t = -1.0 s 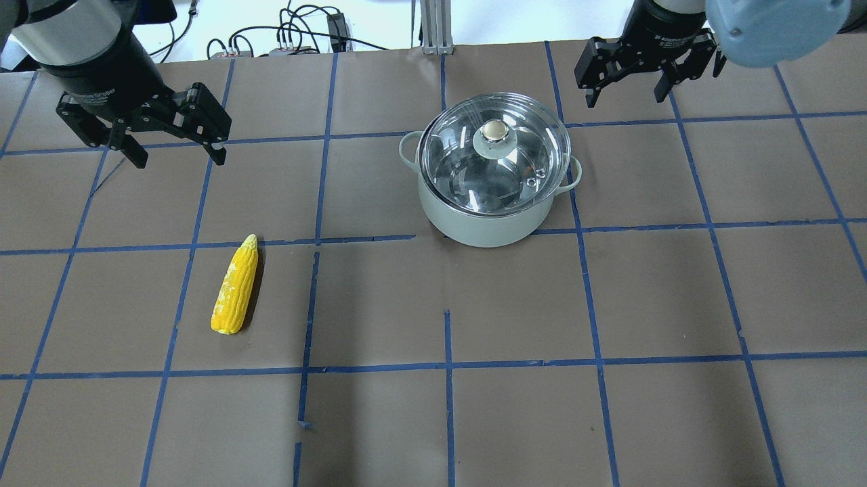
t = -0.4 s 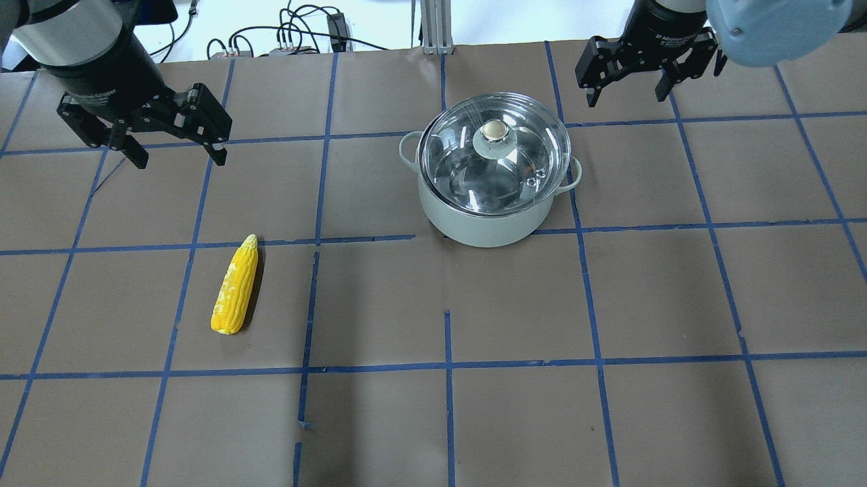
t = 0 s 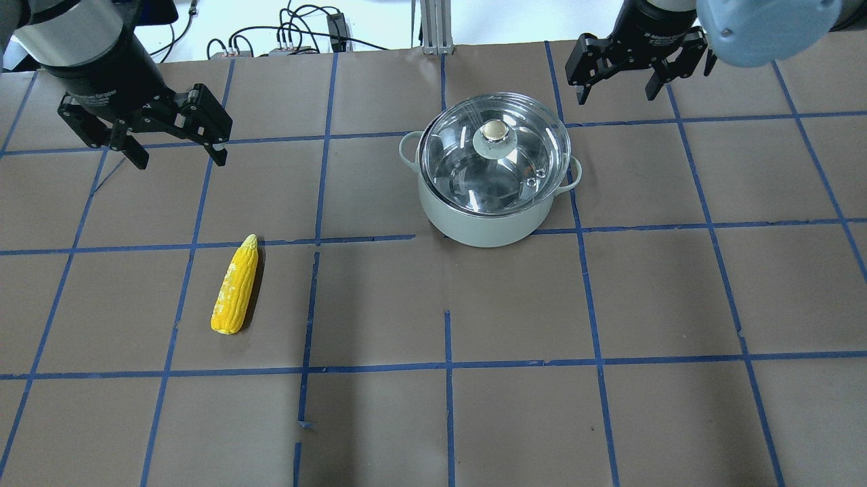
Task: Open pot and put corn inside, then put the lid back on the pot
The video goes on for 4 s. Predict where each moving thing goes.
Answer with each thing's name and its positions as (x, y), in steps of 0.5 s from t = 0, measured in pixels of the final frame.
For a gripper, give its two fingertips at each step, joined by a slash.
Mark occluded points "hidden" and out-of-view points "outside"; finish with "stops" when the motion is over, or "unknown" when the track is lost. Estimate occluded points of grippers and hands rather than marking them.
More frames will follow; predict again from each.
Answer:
robot's right gripper: (579, 101)/(641, 98) (508, 97)/(569, 96) (464, 104)/(520, 106) (466, 123)/(519, 122) (466, 125)/(520, 123) (467, 128)/(521, 126) (467, 134)/(521, 132) (469, 137)/(518, 135) (481, 141)/(510, 140)

